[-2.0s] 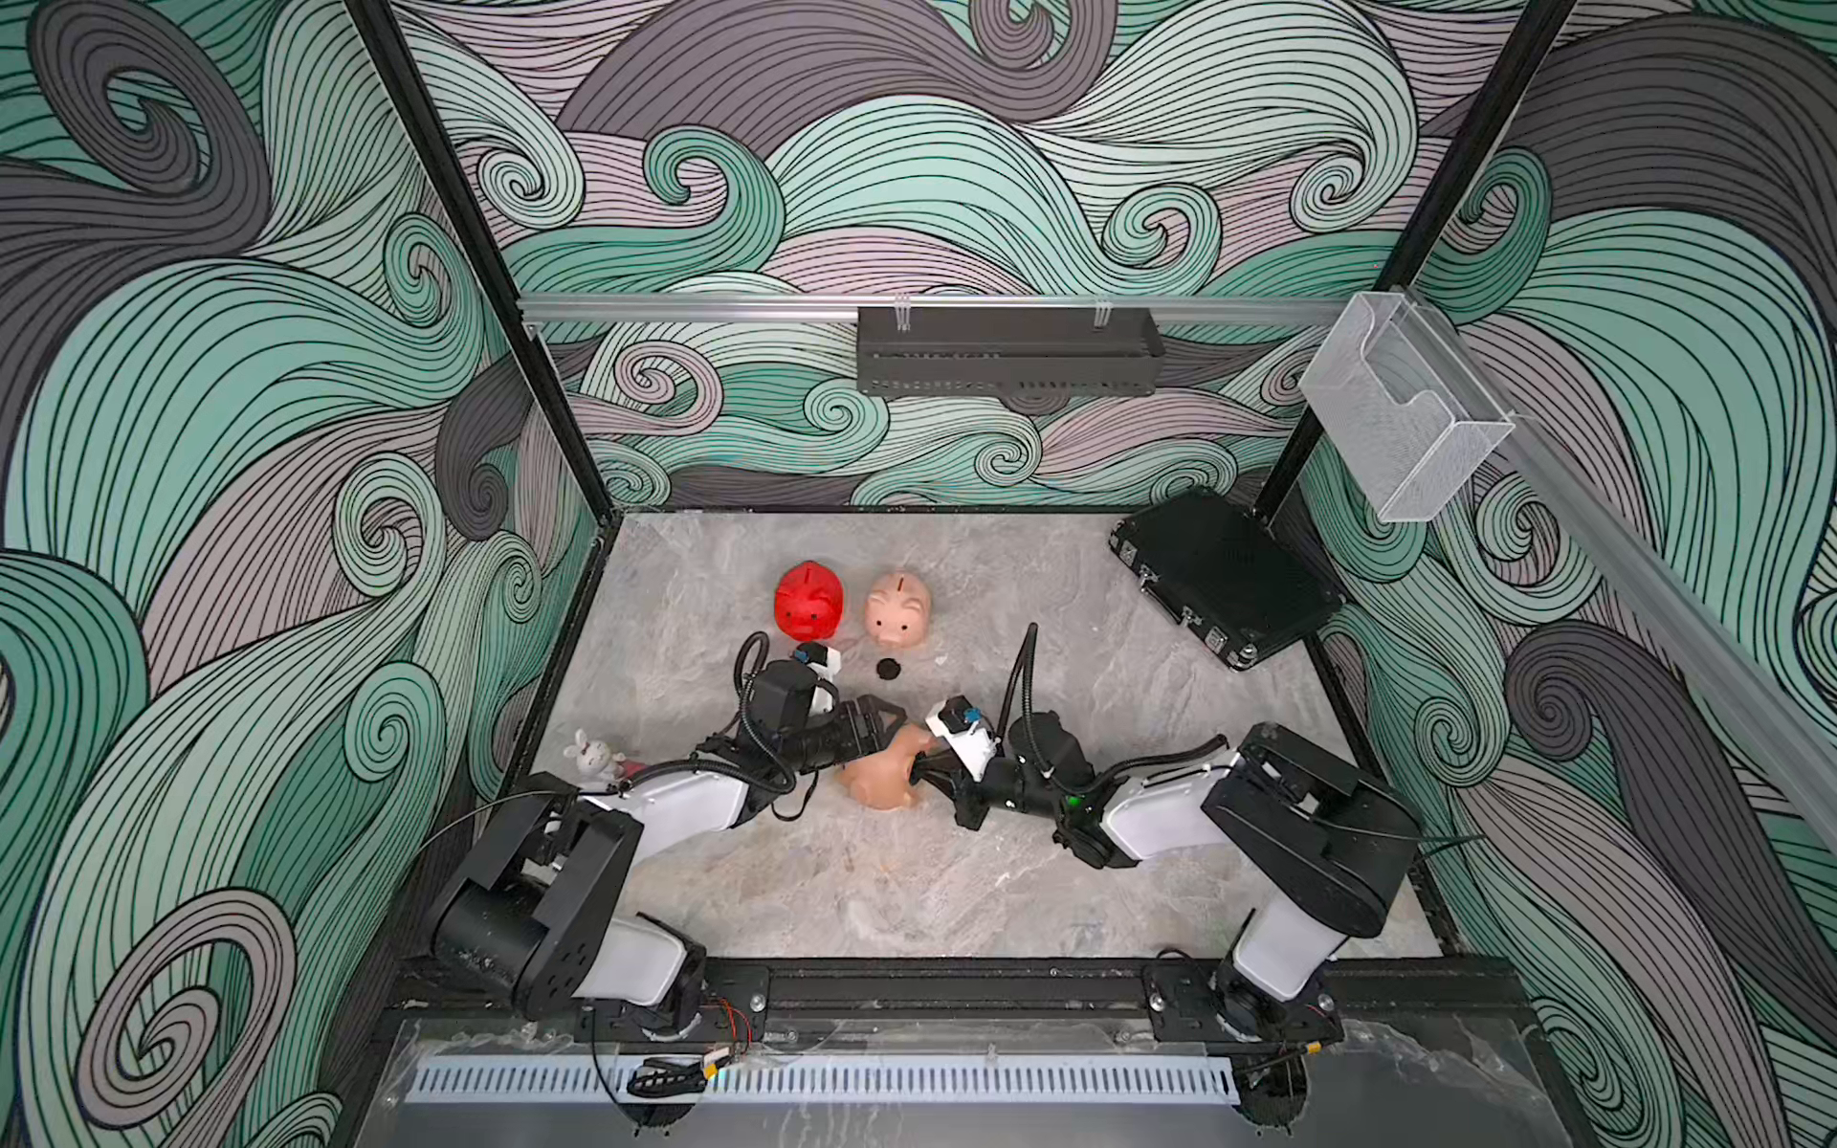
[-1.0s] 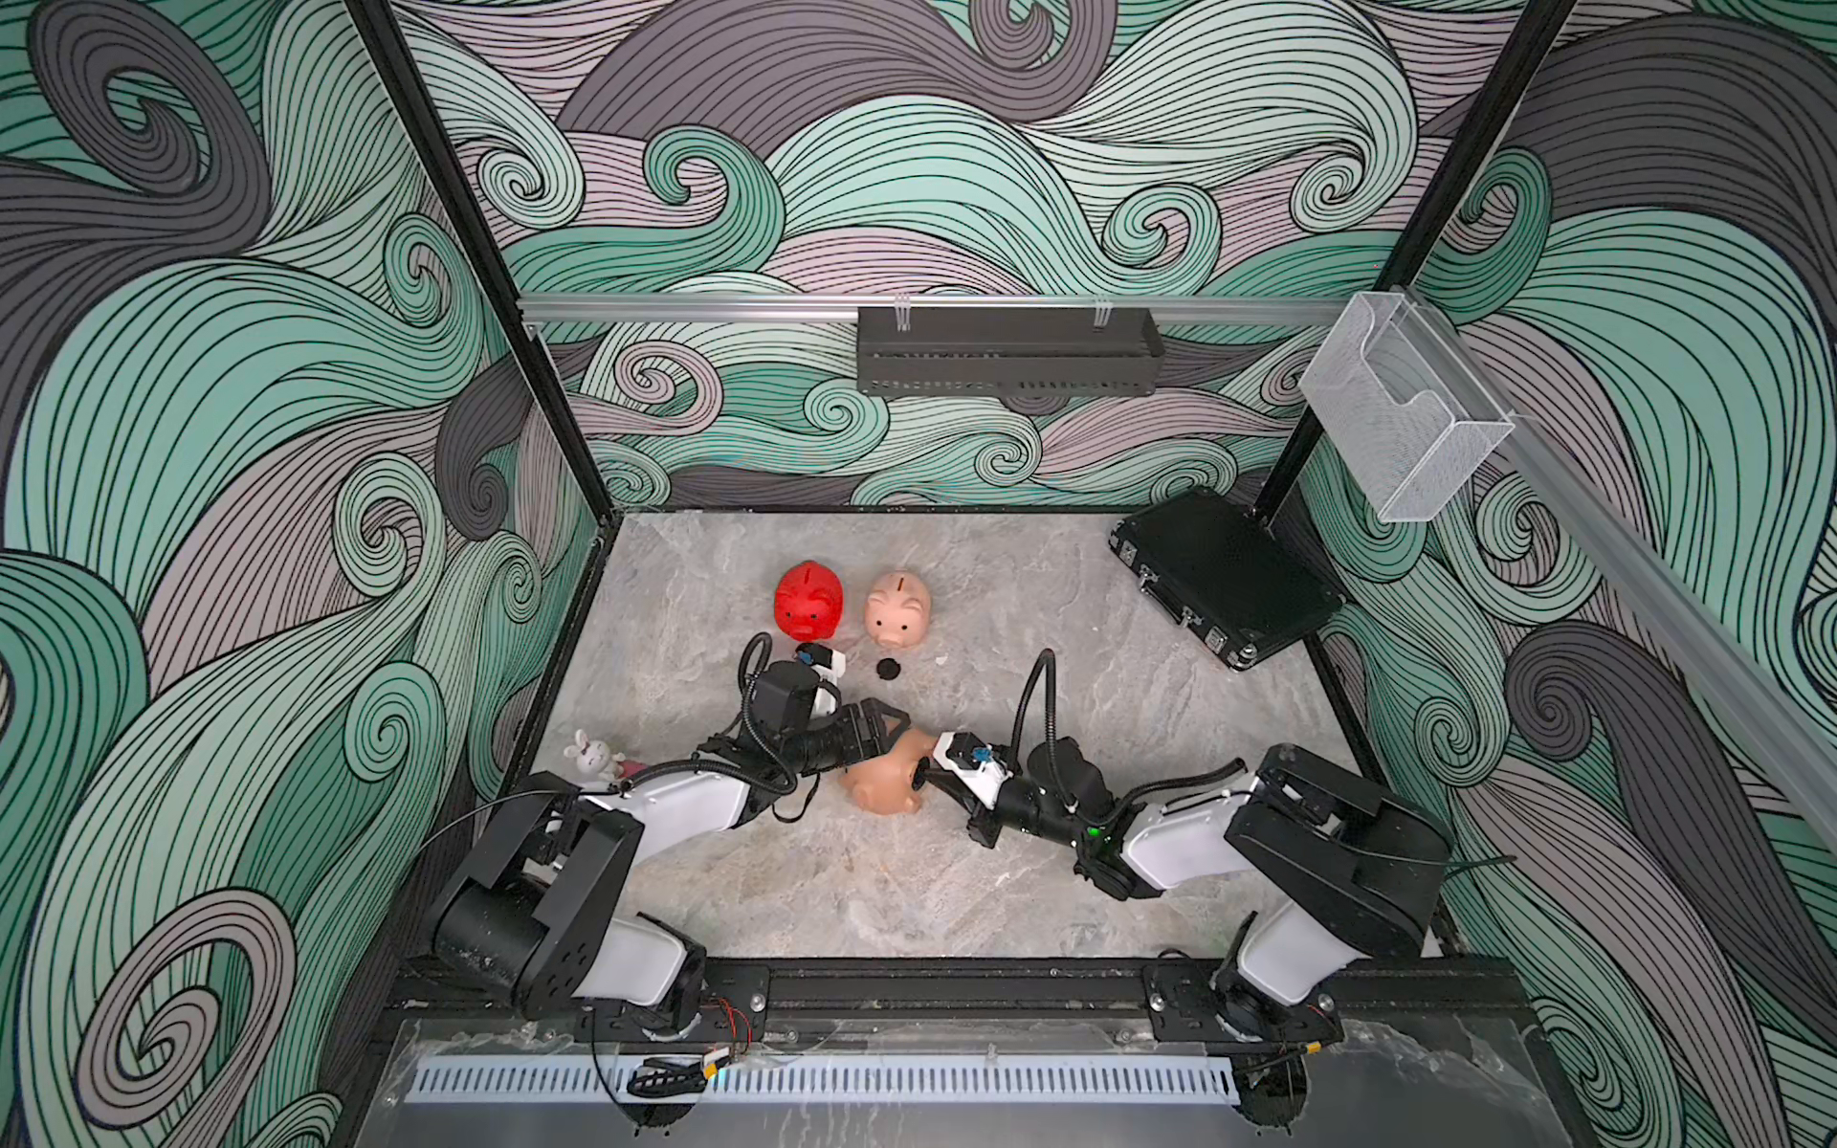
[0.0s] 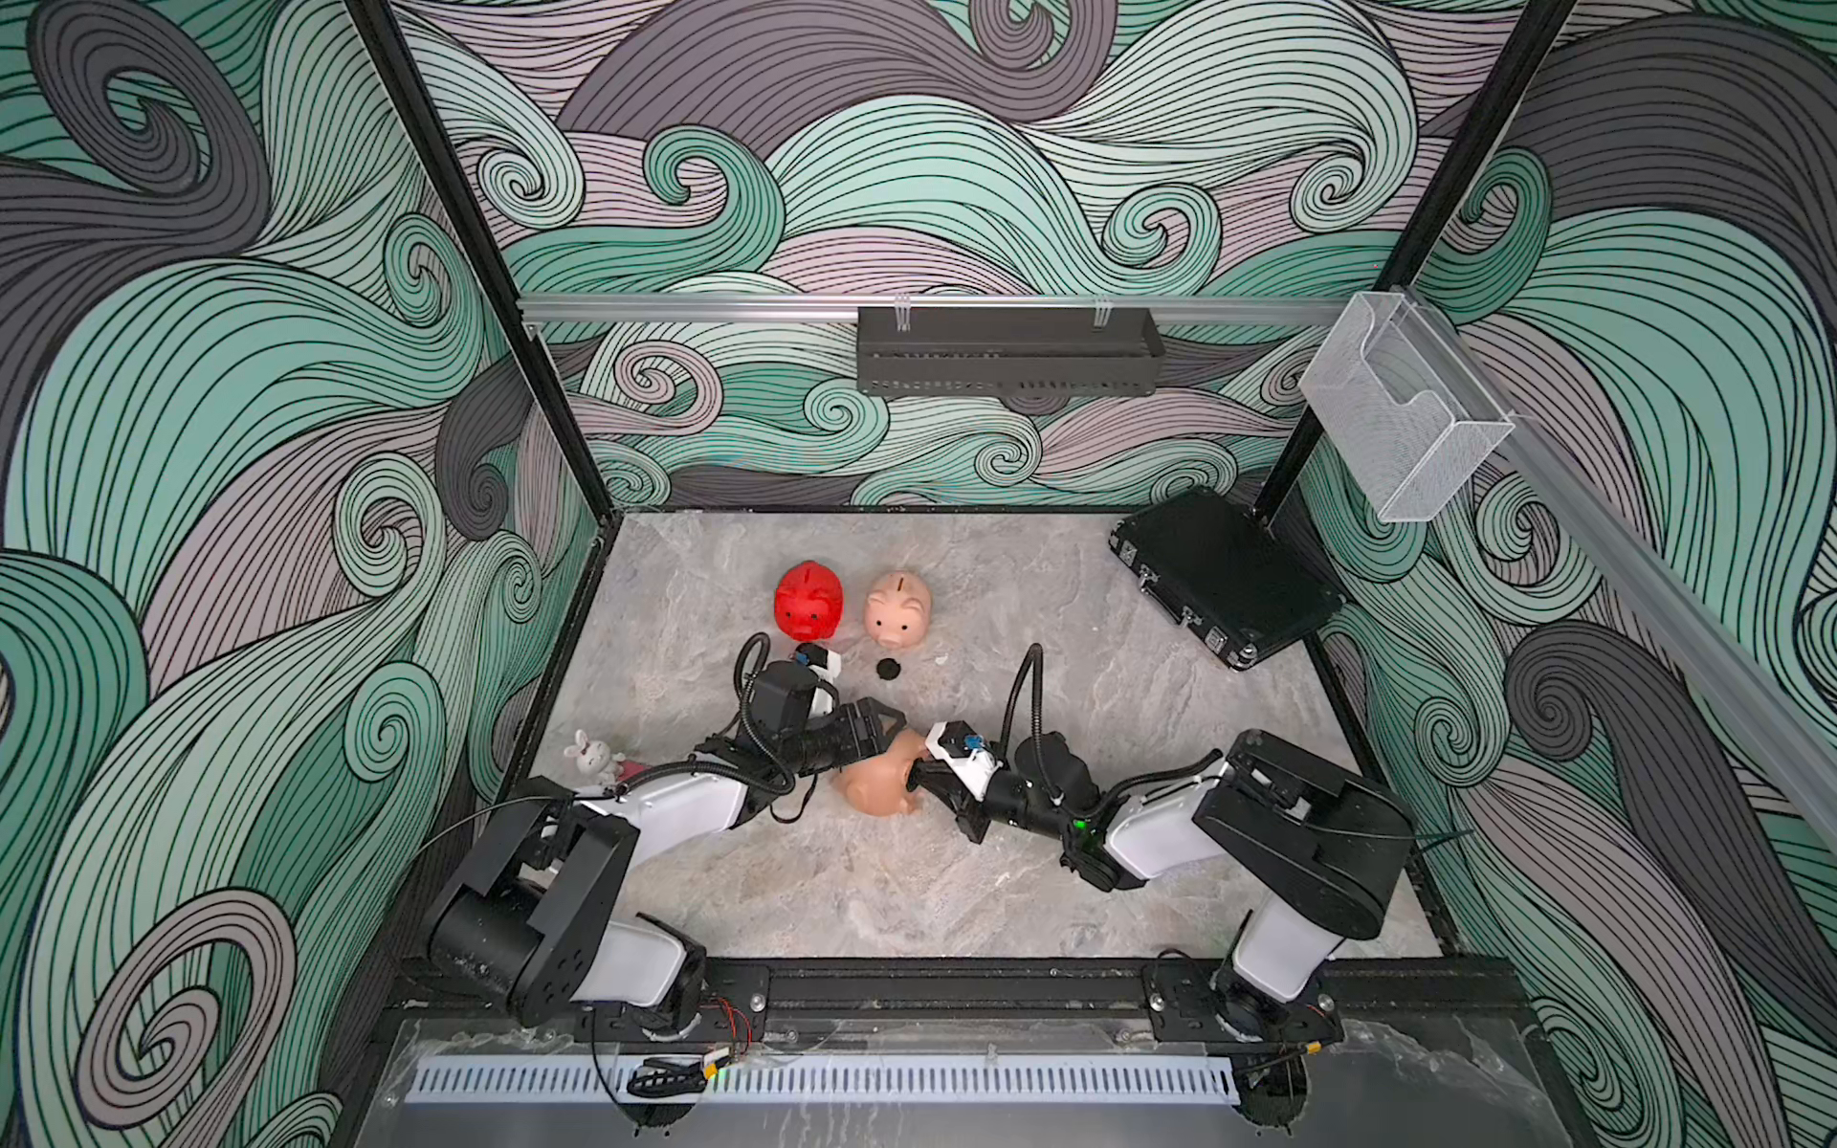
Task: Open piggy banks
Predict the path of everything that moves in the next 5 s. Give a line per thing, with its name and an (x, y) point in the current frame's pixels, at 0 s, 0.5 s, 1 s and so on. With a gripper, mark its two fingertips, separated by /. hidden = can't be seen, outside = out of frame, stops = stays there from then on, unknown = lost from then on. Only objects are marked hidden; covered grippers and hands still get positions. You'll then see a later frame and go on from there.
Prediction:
peach-orange piggy bank: (881, 772) (880, 771) (876, 770) (876, 773) (879, 777) (881, 781) (881, 784) (880, 788) (877, 793) (874, 801) (873, 811)
round black plug: (916, 775) (914, 774) (910, 773) (910, 776) (913, 780) (916, 784) (939, 778) (953, 775) hidden hidden (1033, 827)
robot's right gripper: (913, 779)/(918, 770) (908, 782)/(912, 774) (903, 773)/(904, 772) (905, 773)/(906, 773) (907, 777)/(908, 777) (912, 786)/(912, 784) (931, 791)/(931, 789) (984, 774)/(986, 773) (1026, 818)/(1028, 817) (1026, 827)/(1040, 821) (979, 810)/(1006, 803)

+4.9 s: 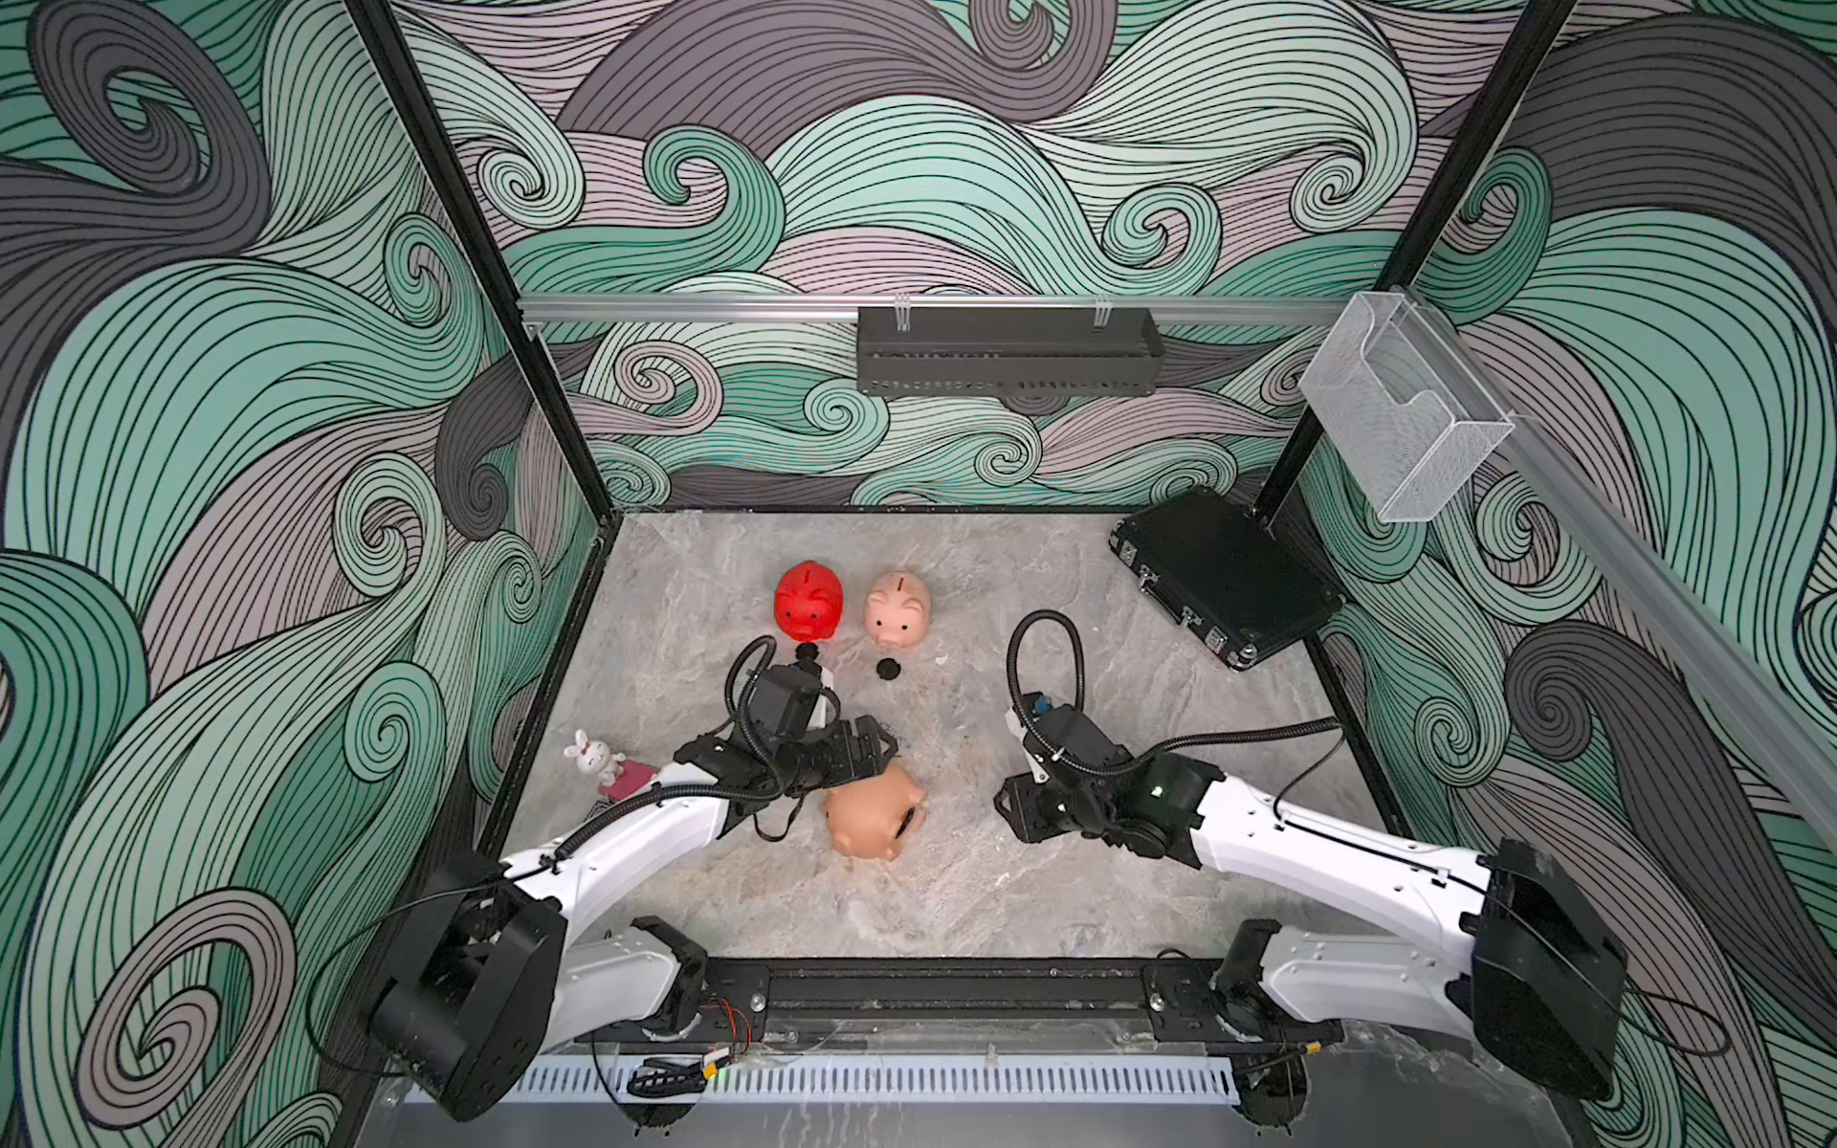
peach-orange piggy bank: (873, 809) (873, 818) (867, 818) (867, 818) (871, 817) (880, 815) (890, 813) (897, 809) (898, 810) (897, 816) (901, 837)
robot's left gripper: (839, 763)/(895, 746) (823, 777)/(874, 762) (825, 790)/(868, 775) (831, 788)/(863, 777) (834, 788)/(863, 778) (831, 786)/(869, 772) (811, 794)/(862, 768) (829, 815)/(873, 784) (837, 827)/(875, 790) (843, 823)/(877, 786) (853, 822)/(879, 794)
robot's right gripper: (995, 804)/(1021, 797) (912, 845)/(943, 829) (893, 858)/(926, 840) (872, 814)/(928, 806) (857, 798)/(915, 807) (870, 789)/(916, 806) (895, 778)/(934, 802) (901, 780)/(939, 804) (904, 776)/(942, 802) stops

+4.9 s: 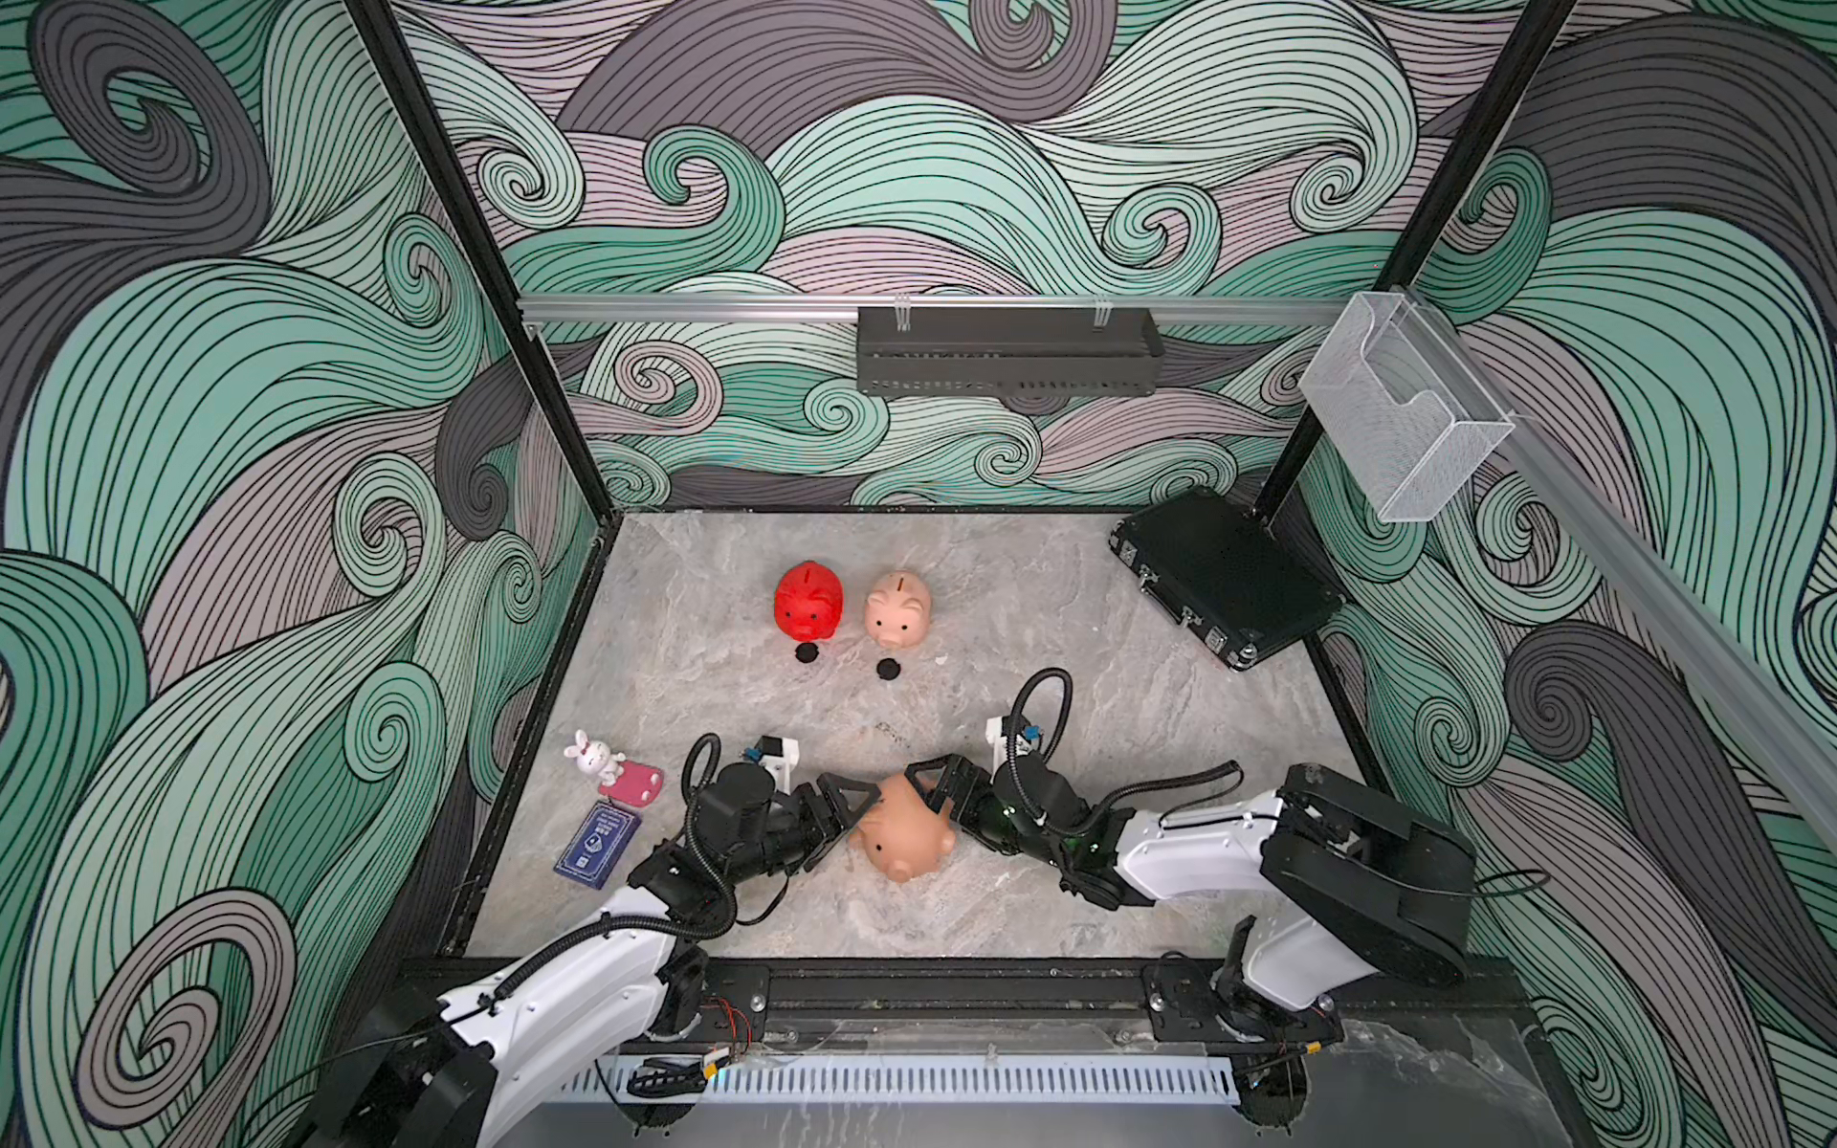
peach-orange piggy bank: (904, 829) (886, 868) (868, 906) (861, 899) (861, 862) (861, 825) (867, 832) (867, 835) (878, 829) (888, 811) (898, 793)
robot's left gripper: (851, 821)/(877, 792) (852, 823)/(879, 796) (850, 822)/(880, 796) (844, 819)/(877, 793) (819, 802)/(854, 775) (803, 802)/(837, 774) (814, 805)/(843, 782) (828, 794)/(857, 773) (828, 794)/(858, 773) (815, 775)/(848, 752) (834, 802)/(874, 770)
robot's right gripper: (909, 774)/(947, 801) (947, 784)/(1001, 800) (949, 898)/(986, 844) (904, 969)/(928, 889) (880, 932)/(918, 864) (904, 838)/(955, 799) (871, 822)/(909, 766) (865, 829)/(918, 794) (852, 836)/(910, 819) (863, 807)/(915, 805) (883, 769)/(925, 785)

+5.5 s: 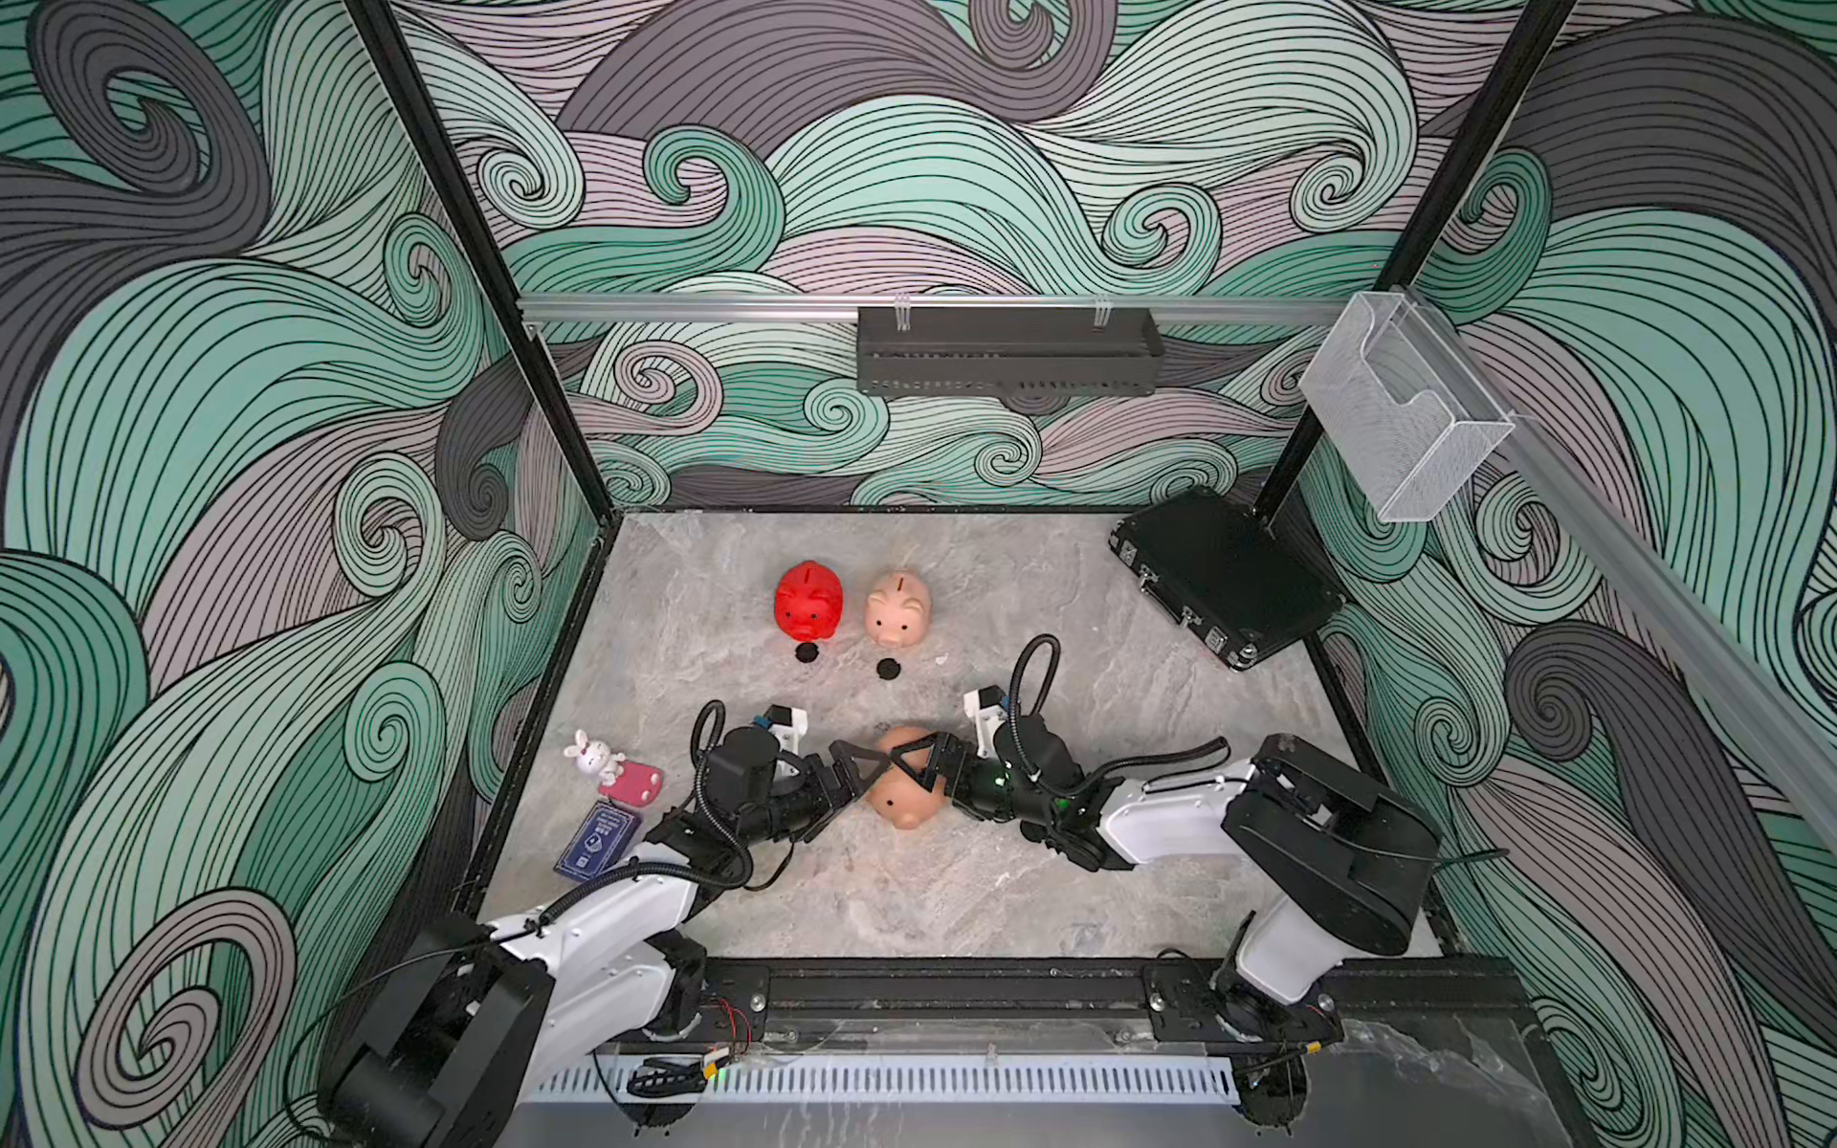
peach-orange piggy bank: (907, 775) (907, 770) (907, 769) (911, 769) (924, 766) (932, 758) (937, 756) (938, 758) (939, 758) (947, 751) (963, 722)
robot's left gripper: (851, 795)/(887, 762) (861, 793)/(894, 765) (862, 791)/(893, 764) (857, 785)/(896, 760) (875, 762)/(934, 756) (892, 740)/(955, 746) (894, 744)/(970, 752) (849, 744)/(922, 748) (789, 779)/(854, 764) (803, 770)/(867, 759) (848, 752)/(908, 747)
robot's right gripper: (896, 756)/(930, 779) (899, 743)/(927, 771) (900, 741)/(928, 769) (945, 737)/(989, 758) (1011, 761)/(1066, 774) (1037, 766)/(1097, 778) (1045, 770)/(1107, 786) (1016, 774)/(1076, 764) (939, 810)/(998, 774) (930, 775)/(996, 747) (982, 743)/(1044, 729)

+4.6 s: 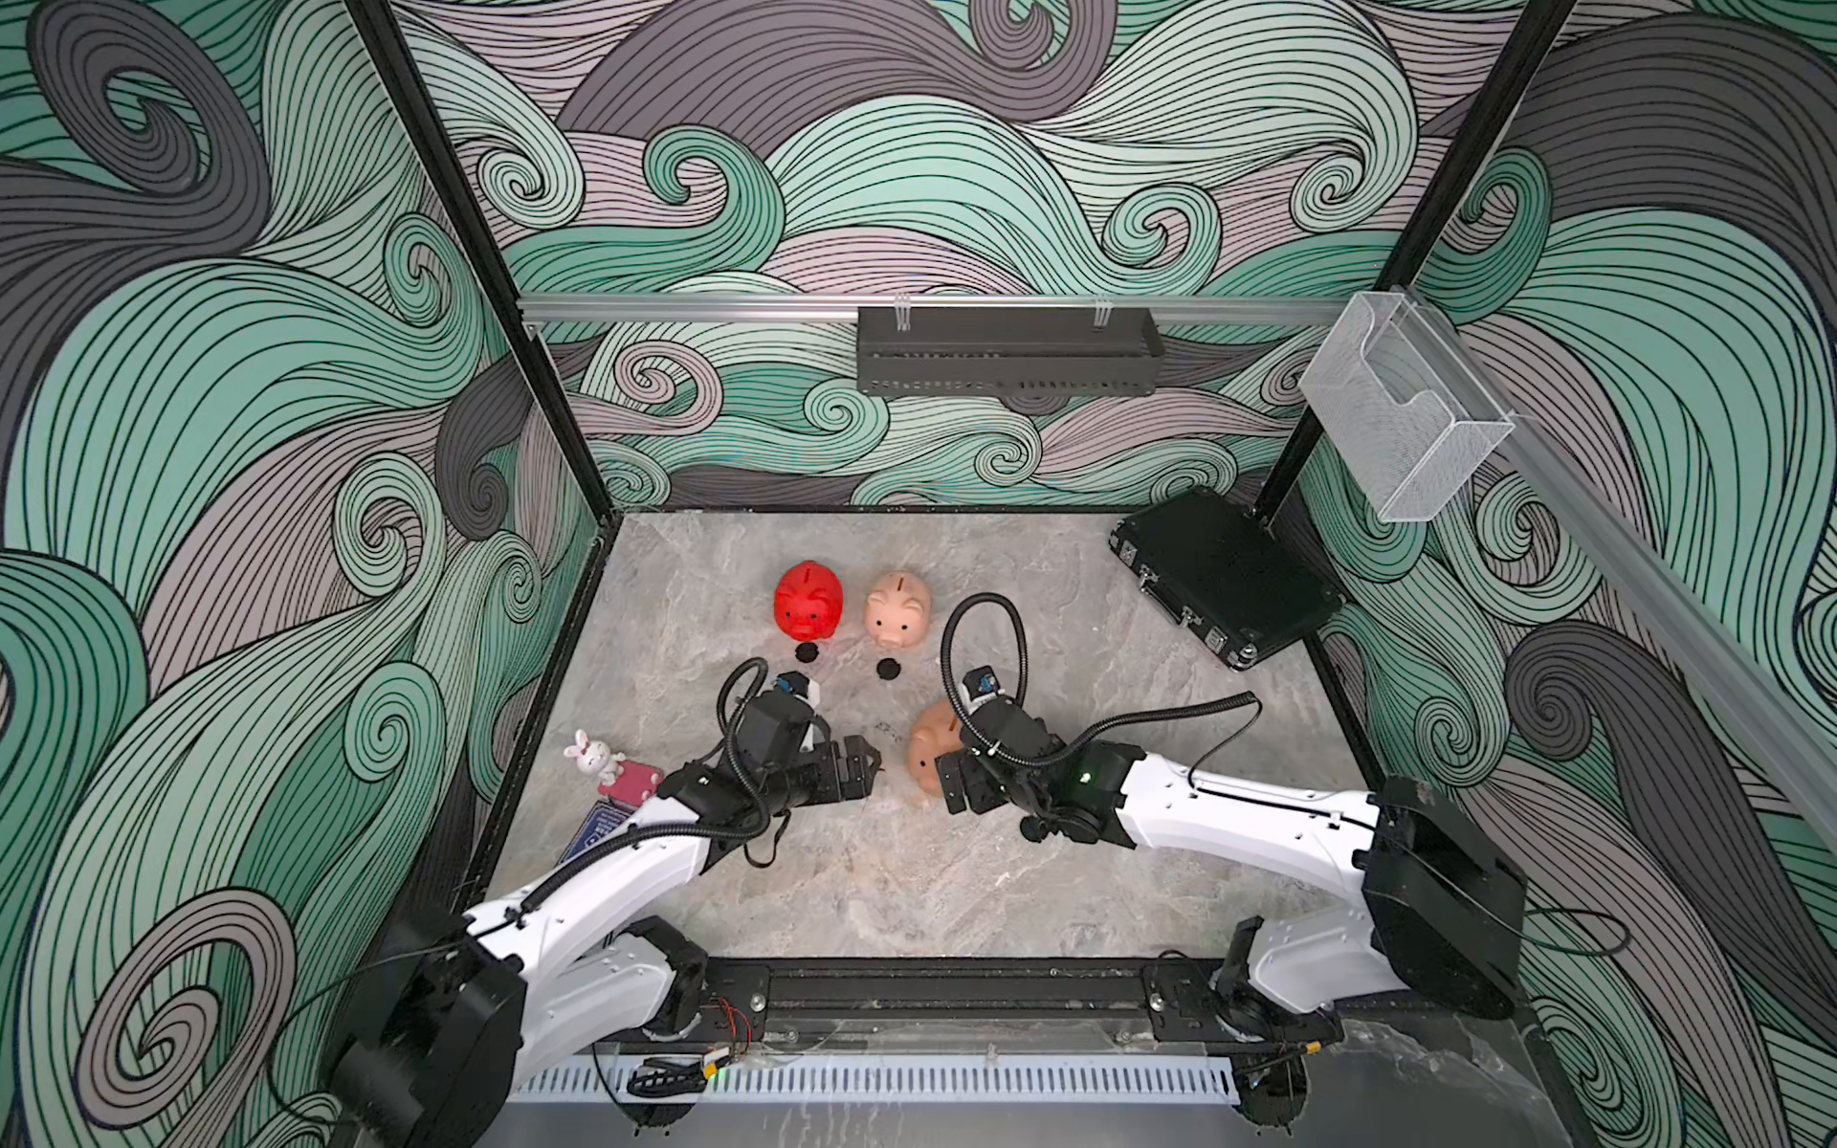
peach-orange piggy bank: (950, 749) (967, 712) (969, 712) (981, 704) (1002, 681) (1006, 652) (1002, 630) stops
robot's left gripper: (813, 766)/(877, 757) (861, 741)/(920, 738) (866, 741)/(923, 737) (887, 729)/(943, 725) (914, 708)/(971, 704) (904, 712)/(963, 711) (872, 707)/(932, 708) (860, 711)/(921, 710) (843, 727)/(902, 722) (866, 793)/(920, 794) (937, 819)/(985, 829)
robot's right gripper: (940, 766)/(1005, 741) (983, 748)/(1044, 733) (959, 750)/(1023, 737) (962, 724)/(1021, 715) (992, 694)/(1047, 687) (992, 667)/(1037, 650) (998, 643)/(1037, 623) (1012, 638)/(1052, 622) (1028, 645)/(1075, 638) (1034, 738)/(1082, 736) (1043, 827)/(1064, 823)

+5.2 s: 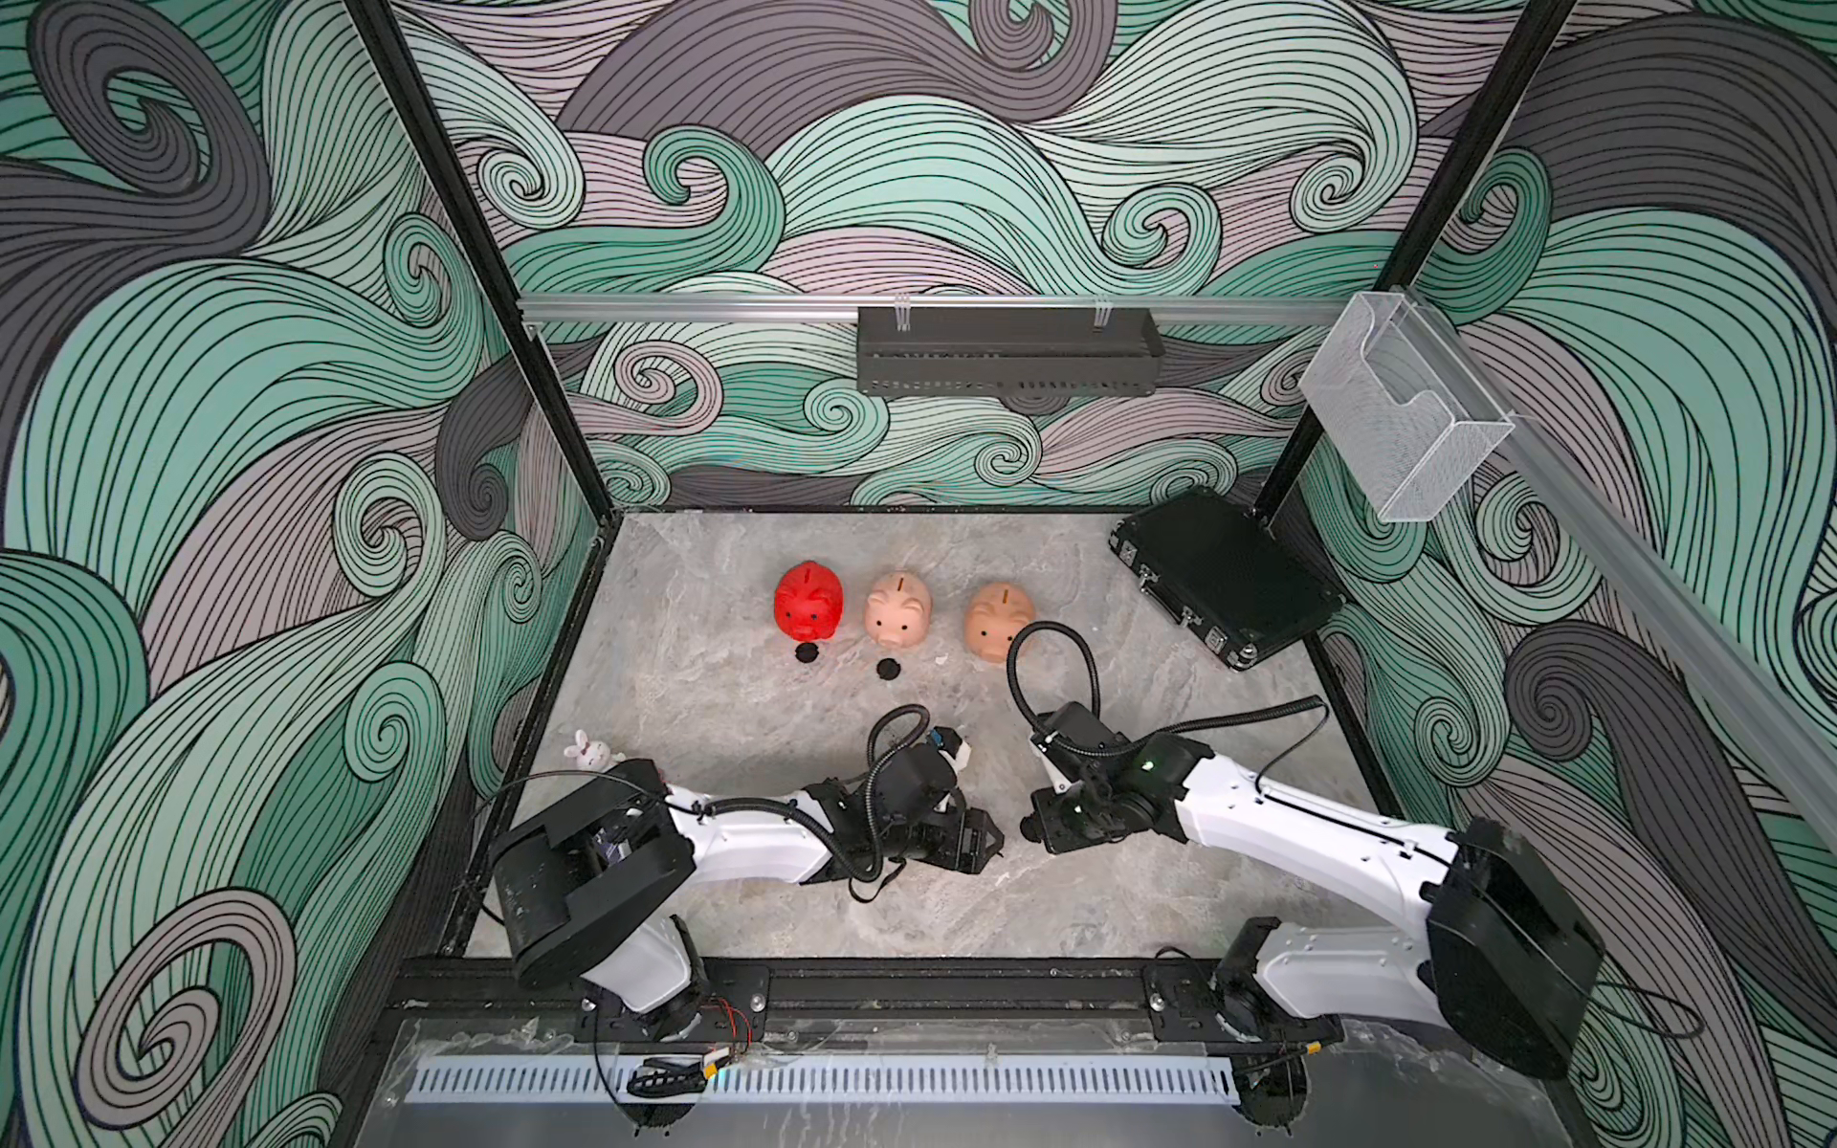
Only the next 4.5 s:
round black plug: (1033, 827) hidden hidden hidden (1028, 812) (1023, 770) (1012, 717) (1005, 680) (1014, 656) (1017, 665)
robot's left gripper: (952, 828)/(1000, 839) (956, 829)/(1004, 838) (954, 827)/(1002, 836) (952, 826)/(1000, 834) (944, 821)/(993, 828) (914, 756)/(964, 758) (892, 717)/(939, 710) stops
robot's right gripper: (1038, 832)/(1052, 829) (1023, 830)/(1034, 827) (1029, 834)/(1038, 832) (1030, 833)/(1034, 831) (1032, 829)/(1034, 828) (1038, 751)/(1040, 751) (1005, 722)/(1006, 722) (1003, 670)/(1004, 670) (1013, 653)/(1014, 654) (1020, 663)/(1021, 663)

